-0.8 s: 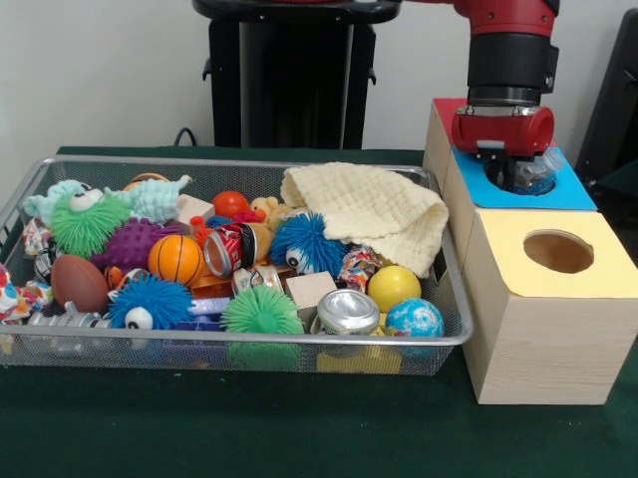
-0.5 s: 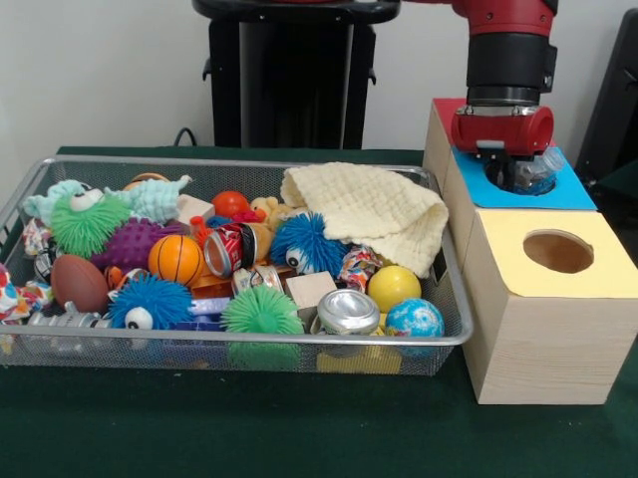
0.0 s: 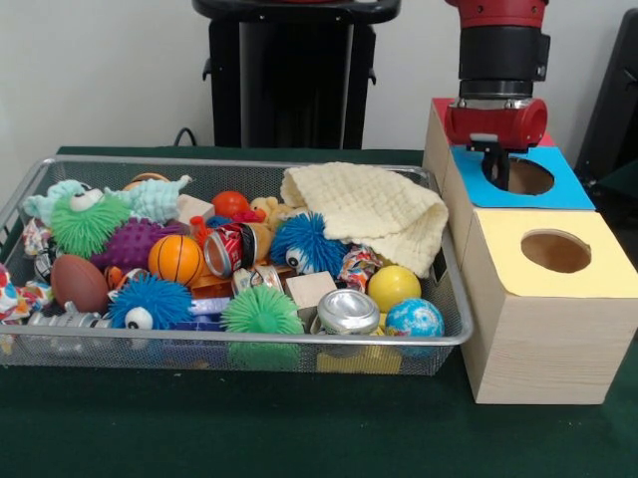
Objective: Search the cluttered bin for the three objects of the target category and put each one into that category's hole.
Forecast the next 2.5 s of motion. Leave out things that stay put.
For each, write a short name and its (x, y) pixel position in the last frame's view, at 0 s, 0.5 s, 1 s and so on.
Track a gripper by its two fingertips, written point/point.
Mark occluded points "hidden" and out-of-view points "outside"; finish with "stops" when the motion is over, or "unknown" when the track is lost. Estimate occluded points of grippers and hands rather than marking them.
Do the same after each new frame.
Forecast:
gripper: (485, 203)/(485, 203) (472, 158)/(472, 158) (447, 146)/(447, 146) (405, 160)/(405, 160) (284, 166)/(284, 166) (200, 169)/(200, 169)

